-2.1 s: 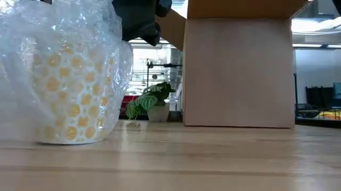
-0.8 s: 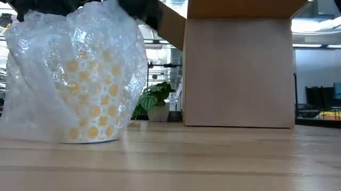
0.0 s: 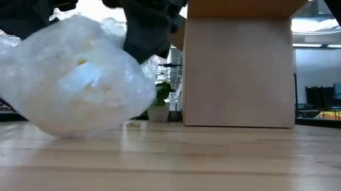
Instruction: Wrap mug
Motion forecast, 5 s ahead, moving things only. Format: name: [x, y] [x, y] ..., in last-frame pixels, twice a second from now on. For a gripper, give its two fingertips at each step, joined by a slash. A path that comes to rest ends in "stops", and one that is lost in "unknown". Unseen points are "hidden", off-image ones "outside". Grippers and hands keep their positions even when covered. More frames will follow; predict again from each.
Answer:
white mug with yellow dots: [80, 85] [60, 86] [50, 87] [47, 87] [45, 88] [47, 88] [62, 89] [72, 91] [72, 91] [75, 92] [77, 92]
clear bubble wrap: [75, 77] [64, 74] [58, 73] [56, 73] [54, 74] [55, 76] [62, 80] [69, 79] [69, 78] [73, 80] [74, 82]
left gripper: [37, 54]/[58, 49] [22, 56]/[32, 48] outside outside outside outside [17, 53]/[26, 54] [29, 52]/[40, 50] [36, 50]/[54, 43] [43, 51]/[60, 43] [45, 51]/[62, 44]
right gripper: [118, 79]/[128, 77] [92, 63]/[107, 69] outside outside outside [72, 48]/[88, 61] [76, 63]/[93, 71] [69, 50]/[88, 57] [68, 48]/[88, 55] [80, 55]/[96, 61] [86, 60]/[102, 66]

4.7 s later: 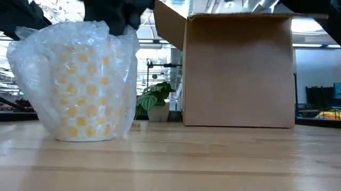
clear bubble wrap: [74, 81] [74, 82] [74, 83] [70, 82] [67, 82] [70, 82] [73, 81] [73, 81] [73, 82] [76, 82] [79, 83]
left gripper: [45, 51]/[62, 44] [45, 51]/[62, 44] [44, 51]/[61, 44] [42, 51]/[60, 44] [32, 56]/[49, 50] [33, 61]/[45, 57] [36, 63]/[47, 58] [36, 63]/[47, 58] [36, 63]/[47, 58] [39, 64]/[49, 60] [44, 65]/[53, 61]
right gripper: [84, 57]/[99, 64] [87, 62]/[104, 68] [88, 65]/[107, 71] [86, 57]/[105, 62] [98, 54]/[113, 58] [103, 61]/[117, 66] [100, 49]/[116, 53] [94, 30]/[113, 32] [88, 10]/[110, 12] [83, 16]/[106, 18] [79, 37]/[101, 41]

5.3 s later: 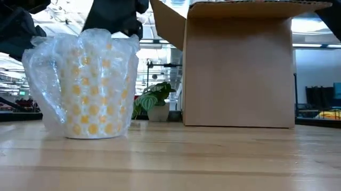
white mug with yellow dots: [84, 93] [89, 93] [90, 93] [90, 93] [90, 93] [91, 93] [94, 93] [92, 93] [89, 93] [84, 92] [79, 92]
clear bubble wrap: [82, 84] [88, 87] [88, 87] [88, 86] [87, 87] [89, 87] [92, 86] [90, 88] [87, 88] [79, 86] [72, 85]
left gripper: [47, 66]/[55, 63] [51, 67]/[56, 64] [51, 67]/[56, 64] [51, 67]/[56, 64] [50, 68]/[56, 64] [51, 68]/[57, 64] [52, 68]/[58, 64] [52, 68]/[57, 64] [49, 67]/[55, 63] [42, 64]/[49, 61] [36, 62]/[43, 59]
right gripper: [77, 50]/[99, 55] [89, 68]/[109, 72] [90, 65]/[110, 69] [110, 64]/[123, 67] [110, 71]/[122, 74] [103, 64]/[117, 66] [94, 55]/[111, 58] [92, 67]/[110, 71] [89, 66]/[106, 72] [86, 46]/[99, 56] [82, 25]/[93, 41]

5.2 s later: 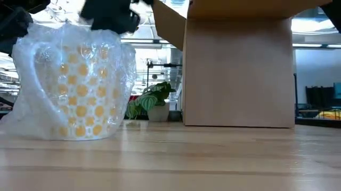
white mug with yellow dots: [77, 92] [84, 93] [85, 92] hidden hidden hidden hidden hidden hidden hidden hidden
clear bubble wrap: [69, 84] [74, 89] [77, 89] hidden hidden hidden hidden hidden hidden hidden hidden
brown cardboard box: [236, 64] [237, 65] [237, 66] [237, 65] [236, 64] [236, 64] [236, 64] [237, 64] [240, 63] [262, 63] [251, 64]
left gripper: [33, 61]/[41, 58] [46, 64]/[52, 63] [63, 46]/[51, 54] [70, 28]/[45, 42] [75, 11]/[39, 31] [75, 10]/[40, 30] [84, 18]/[48, 31] [85, 22]/[51, 32] stops
right gripper: [80, 17]/[90, 35] [80, 73]/[98, 75] [76, 83]/[96, 81] outside outside outside outside outside outside outside outside

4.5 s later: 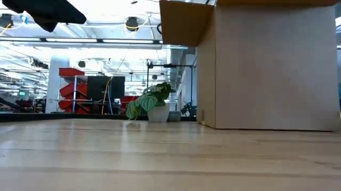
brown cardboard box: [262, 63] [251, 64] [250, 63] [249, 63] [249, 63] [249, 63] [249, 63] [249, 63] [249, 63] [249, 63] [254, 62]
left gripper: [86, 21]/[51, 32] [86, 22]/[51, 33] [86, 22]/[51, 33] [86, 22]/[52, 33] [84, 22]/[51, 31] [73, 19]/[50, 19] [63, 15]/[48, 8] outside outside outside [180, 11]/[169, 1]

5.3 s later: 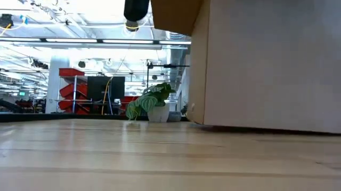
brown cardboard box: [262, 62] [258, 63] [233, 63] [228, 65] [232, 65] [231, 62] [229, 64] [221, 66] [208, 64] [194, 63] [184, 66]
left gripper: outside [161, 2]/[155, 0] outside [127, 6]/[121, 0] outside outside outside outside outside outside outside

